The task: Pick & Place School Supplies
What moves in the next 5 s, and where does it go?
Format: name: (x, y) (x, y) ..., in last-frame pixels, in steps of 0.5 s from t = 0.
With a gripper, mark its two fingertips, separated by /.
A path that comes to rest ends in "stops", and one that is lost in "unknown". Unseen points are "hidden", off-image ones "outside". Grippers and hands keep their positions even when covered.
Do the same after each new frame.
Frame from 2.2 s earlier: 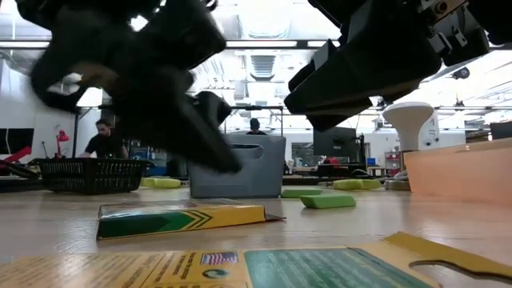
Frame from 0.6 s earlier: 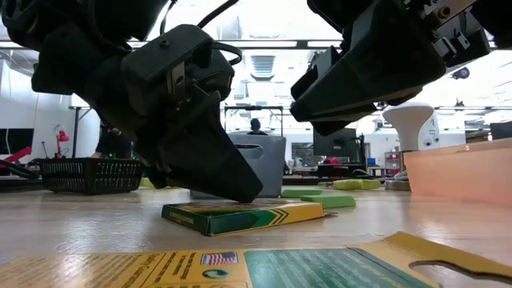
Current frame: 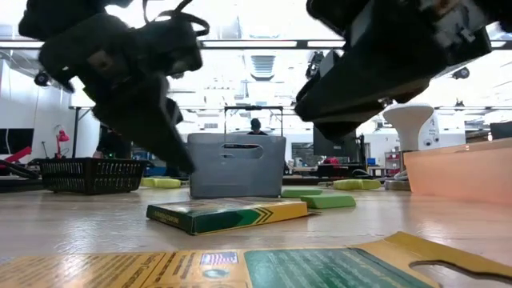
green and yellow crayon box: (227, 214) (227, 214) (227, 214) (227, 214) (234, 214) (241, 214) (241, 214) (241, 214) (241, 214) (245, 214) (248, 212)
robot's left gripper: (185, 169)/(182, 166) (172, 185)/(164, 189) (178, 182)/(171, 185) (183, 217)/(175, 222) (170, 218)/(159, 216) (152, 219)/(139, 218) (158, 217)/(147, 216) (161, 216)/(151, 215) stops
robot's right gripper: (306, 110)/(298, 119) (298, 205)/(295, 209) (288, 211)/(286, 214) (288, 215)/(287, 217) (275, 212)/(276, 213) (285, 187)/(284, 188) (275, 169)/(273, 172) (266, 172)/(265, 175) (268, 192)/(266, 193) (280, 209)/(279, 211) (283, 216)/(284, 218)

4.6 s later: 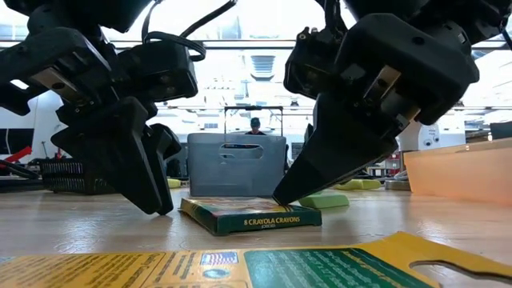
robot's left gripper: (161, 216)/(151, 215) (164, 213)/(159, 209) (165, 205)/(176, 189) (183, 194)/(196, 178) (170, 197)/(185, 179) (175, 211)/(190, 193) (183, 206)/(198, 189) (168, 207)/(182, 188) (173, 204)/(182, 185) (208, 161)/(212, 123) (207, 164)/(211, 128)

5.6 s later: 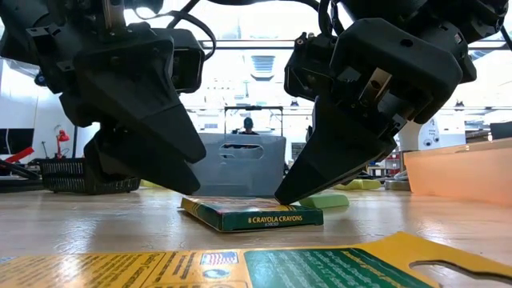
green and yellow crayon box: (248, 212) (247, 214) (246, 214) (246, 214) (246, 214) (246, 214) (246, 214) (245, 214) (242, 214) (238, 213) (238, 213)
robot's left gripper: (191, 186)/(197, 157) (192, 185)/(196, 157) (191, 187)/(194, 160) (191, 187)/(194, 160) (198, 184)/(200, 160) (222, 150)/(224, 116) (221, 151)/(227, 115) stops
robot's right gripper: (284, 218)/(284, 220) (284, 218)/(284, 219) (282, 216)/(282, 218) (281, 216)/(281, 217) (281, 215)/(281, 216) (281, 215)/(281, 216) (281, 215)/(281, 216) (278, 212)/(278, 214) (270, 200)/(270, 203) (266, 196)/(266, 198) (264, 192)/(264, 195)

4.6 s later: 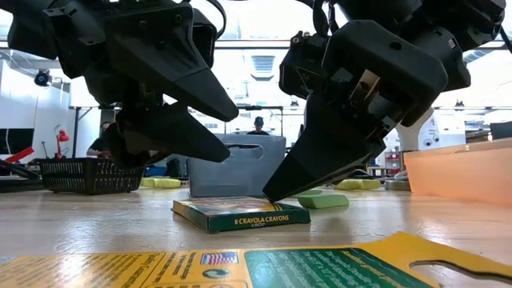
robot's left gripper: (221, 154)/(229, 117) (221, 154)/(228, 119) (216, 161)/(223, 128) (215, 162)/(223, 128) (201, 180)/(209, 151) (195, 192)/(206, 167) (197, 190)/(210, 161) (192, 200)/(215, 142) (191, 200)/(213, 146) (190, 198)/(209, 154) (191, 197)/(209, 155)

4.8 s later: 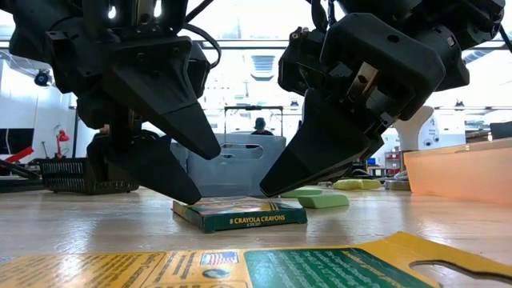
robot's left gripper: (191, 197)/(209, 155) (191, 197)/(209, 154) (192, 196)/(210, 153) (214, 141)/(231, 79) (170, 171)/(206, 106) (166, 173)/(206, 109) (126, 213)/(177, 170) (141, 208)/(188, 164) (153, 204)/(199, 161) (172, 192)/(213, 151) (157, 201)/(200, 163)
robot's right gripper: (263, 190)/(263, 193) (263, 190)/(263, 193) (262, 190)/(263, 192) (262, 190)/(263, 192) (264, 193)/(265, 196) (269, 201)/(270, 202) (270, 202)/(270, 204) (270, 203)/(271, 204) (269, 202)/(270, 203) (269, 202)/(270, 203) (263, 236)/(265, 236)

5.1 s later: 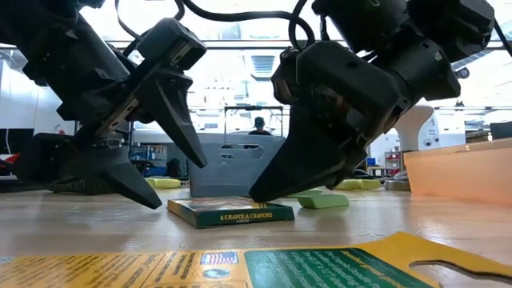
green and yellow crayon box: (229, 210) (231, 209) (233, 207) (235, 204) (239, 193) (242, 187) (241, 185) (240, 182) (237, 185) stops
robot's left gripper: (157, 201)/(200, 163) (157, 202)/(200, 165) (166, 195)/(207, 159) (165, 196)/(206, 159) (166, 204)/(208, 167) (190, 199)/(230, 158) (196, 197)/(233, 158) (216, 181)/(251, 137) (211, 185)/(246, 144) stops
robot's right gripper: (263, 232)/(265, 232) (275, 221)/(277, 223) (275, 222)/(277, 223) (276, 223)/(278, 224) (282, 229)/(284, 229) (283, 229)/(285, 230) (278, 224)/(280, 225) stops

